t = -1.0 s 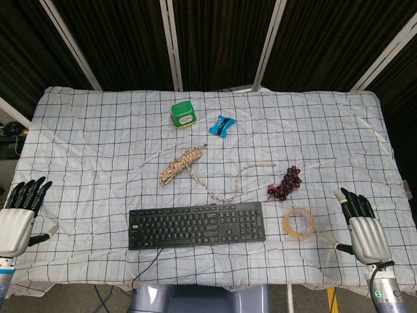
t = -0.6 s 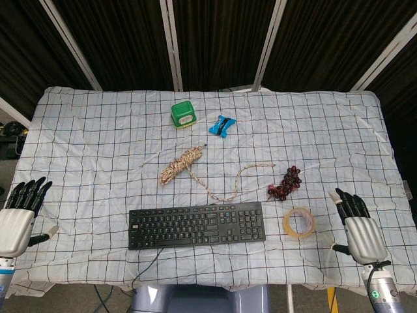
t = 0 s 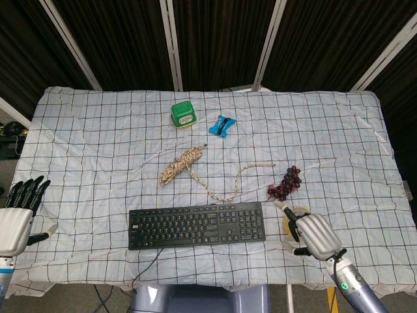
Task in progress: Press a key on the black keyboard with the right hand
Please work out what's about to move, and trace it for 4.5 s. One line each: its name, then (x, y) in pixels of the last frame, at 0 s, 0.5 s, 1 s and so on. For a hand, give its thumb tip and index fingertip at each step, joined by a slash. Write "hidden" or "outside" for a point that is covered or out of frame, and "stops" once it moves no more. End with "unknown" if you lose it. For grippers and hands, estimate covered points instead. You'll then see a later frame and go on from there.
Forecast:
right robot hand: (284, 244)/(276, 202) (256, 252)/(240, 223) (250, 256)/(233, 231) (246, 259)/(229, 235) (243, 257)/(228, 234) (243, 256)/(228, 232) (241, 255)/(228, 231) (242, 252)/(229, 228) (252, 243)/(239, 217) (262, 236)/(251, 207)

